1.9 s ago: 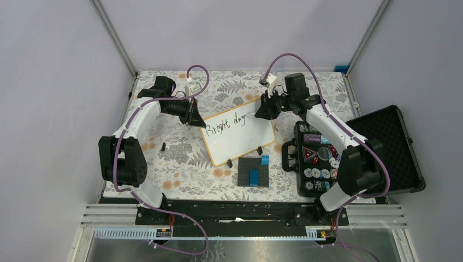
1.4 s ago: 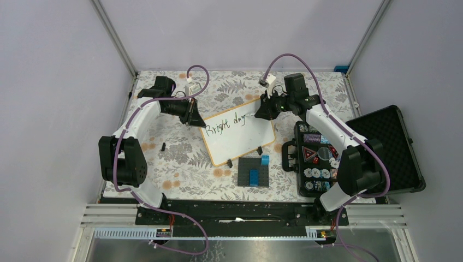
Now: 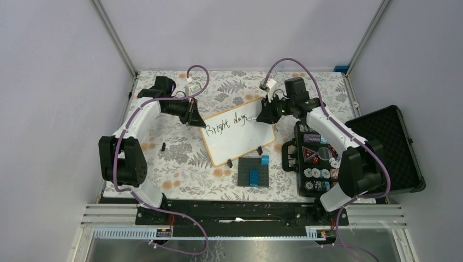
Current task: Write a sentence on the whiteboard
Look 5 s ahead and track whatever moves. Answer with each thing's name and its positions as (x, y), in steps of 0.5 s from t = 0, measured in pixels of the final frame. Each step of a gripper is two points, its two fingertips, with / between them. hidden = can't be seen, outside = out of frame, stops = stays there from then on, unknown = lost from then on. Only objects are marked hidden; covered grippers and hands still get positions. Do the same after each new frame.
white marker pen: (258, 120) (258, 122) (255, 127) (245, 142) (240, 142) (236, 144) (233, 145) (233, 145) (231, 145) stops
robot's left gripper: (205, 125)/(206, 125) (205, 124)/(206, 125) (195, 121)/(200, 125) (197, 130)/(202, 133) (200, 131)/(205, 134) (206, 132)/(208, 134) stops
robot's right gripper: (257, 120)/(258, 118) (256, 122)/(257, 120) (254, 126)/(255, 125) (244, 141)/(244, 140) (238, 143)/(239, 141) (235, 144)/(236, 142) (232, 143)/(233, 142) stops

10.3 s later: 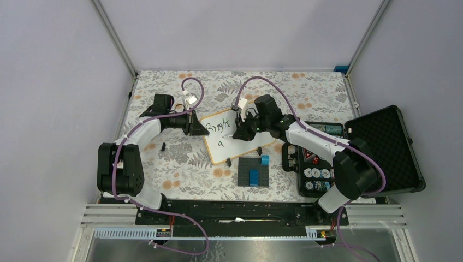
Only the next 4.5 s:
white marker pen: (234, 138) (235, 143) (235, 144) (235, 142) (235, 141) (237, 144) (238, 147) (239, 147) (241, 143) (241, 140)
robot's right gripper: (233, 137)/(234, 135) (235, 144)/(236, 143) (235, 144)/(235, 143) (234, 141)/(235, 139) (235, 139)/(236, 137) (237, 137)/(238, 136) (237, 143)/(238, 142) (239, 146)/(240, 145) (240, 143)/(241, 142) (240, 138)/(241, 137)

